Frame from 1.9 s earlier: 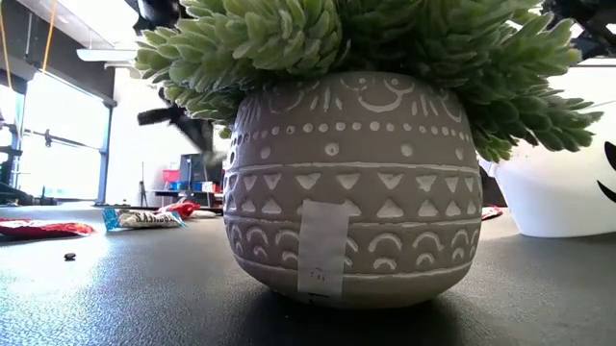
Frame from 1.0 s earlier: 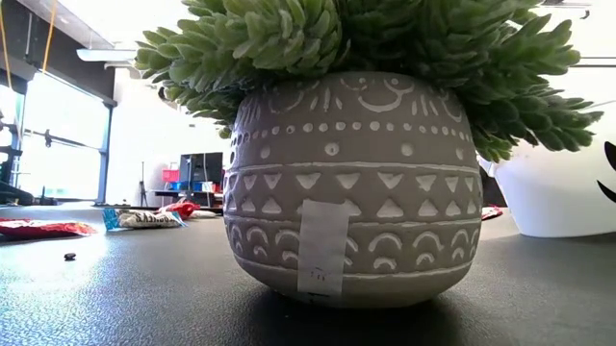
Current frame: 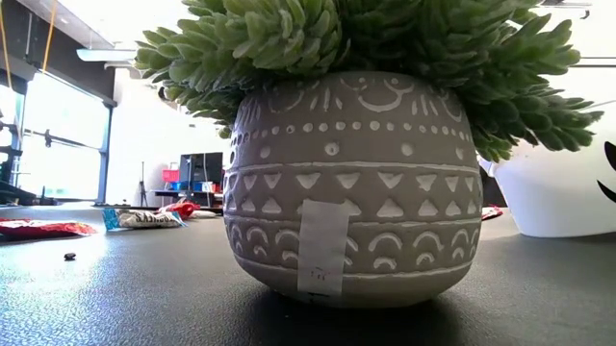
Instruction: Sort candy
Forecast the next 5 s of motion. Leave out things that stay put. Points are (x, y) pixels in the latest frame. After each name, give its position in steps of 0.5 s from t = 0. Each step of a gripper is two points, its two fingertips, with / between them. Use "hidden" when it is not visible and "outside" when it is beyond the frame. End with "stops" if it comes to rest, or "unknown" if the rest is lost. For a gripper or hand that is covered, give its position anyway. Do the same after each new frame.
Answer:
black robot gripper: (375, 125)/(371, 123) (375, 125)/(371, 123) (375, 125)/(371, 123) (375, 125)/(371, 123) (379, 124)/(374, 122) (392, 118)/(387, 116) (425, 108)/(421, 106) (482, 101)/(471, 101) (544, 96)/(525, 98) (310, 118)/(298, 118) (156, 159)/(155, 158)

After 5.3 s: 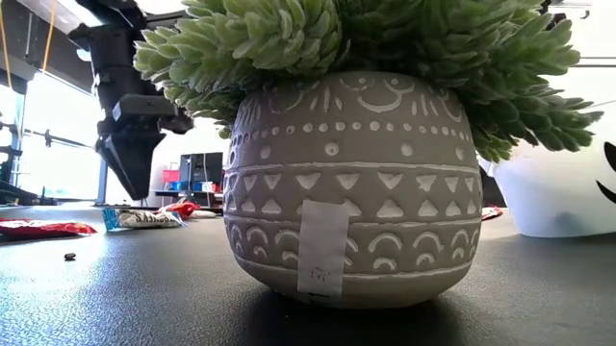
silver and blue candy bar: (144, 219) (144, 218) (171, 197) hidden hidden hidden hidden hidden hidden hidden (568, 75)
black robot gripper: (137, 201)/(145, 198) (148, 228)/(152, 224) (177, 201)/(180, 198) (225, 177)/(226, 174) (280, 160)/(280, 158) (335, 143)/(333, 141) (357, 135)/(353, 133) (370, 130)/(366, 128) (390, 122)/(386, 120) (449, 105)/(445, 103) (533, 83)/(527, 83)

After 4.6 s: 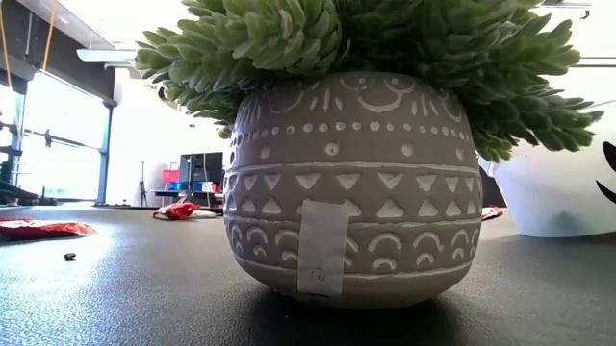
black robot gripper: (462, 101)/(458, 99) (551, 79)/(545, 79) (539, 100)/(520, 102) (337, 106)/(313, 108) (200, 159)/(194, 161) (196, 161)/(190, 161) (229, 157)/(217, 158) (243, 159)/(227, 160) (256, 161)/(238, 163) (269, 163)/(248, 165) (245, 175)/(226, 173)

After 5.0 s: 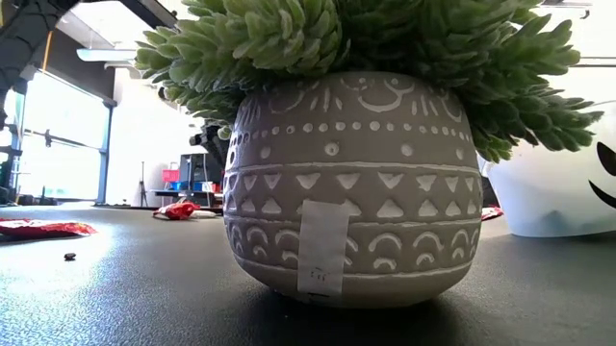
black robot gripper: (245, 175)/(226, 173) (237, 185)/(215, 182) (245, 176)/(224, 173) (277, 162)/(256, 161) (296, 164)/(274, 164) (282, 178)/(259, 178) (252, 191)/(231, 190) (225, 199)/(204, 196) (211, 206)/(190, 201) (207, 209)/(192, 204) (204, 212)/(194, 207)

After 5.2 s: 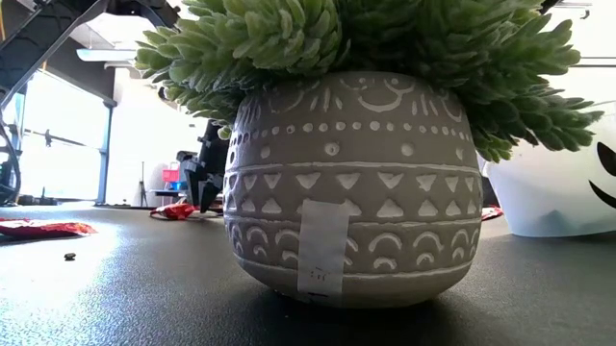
black robot gripper: (203, 213)/(195, 209) (203, 214)/(197, 209) (204, 214)/(199, 210) (212, 210)/(208, 206) (250, 189)/(246, 186) (289, 168)/(285, 166) (333, 151)/(330, 149) (361, 139)/(357, 137) (368, 136)/(364, 134) (374, 133)/(370, 131) (375, 133)/(372, 131)

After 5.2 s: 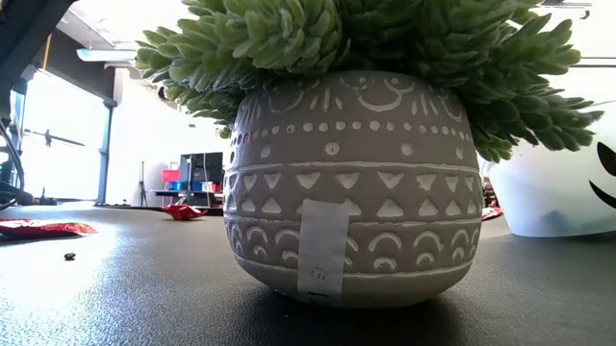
black robot gripper: (375, 133)/(372, 131) (382, 129)/(378, 127) (399, 120)/(396, 118) (464, 101)/(460, 99) (524, 83)/(519, 83) (548, 82)/(536, 83) (540, 88)/(519, 90) (337, 102)/(316, 104) (208, 139)/(199, 138) (181, 175)/(186, 169) (175, 204)/(190, 192)

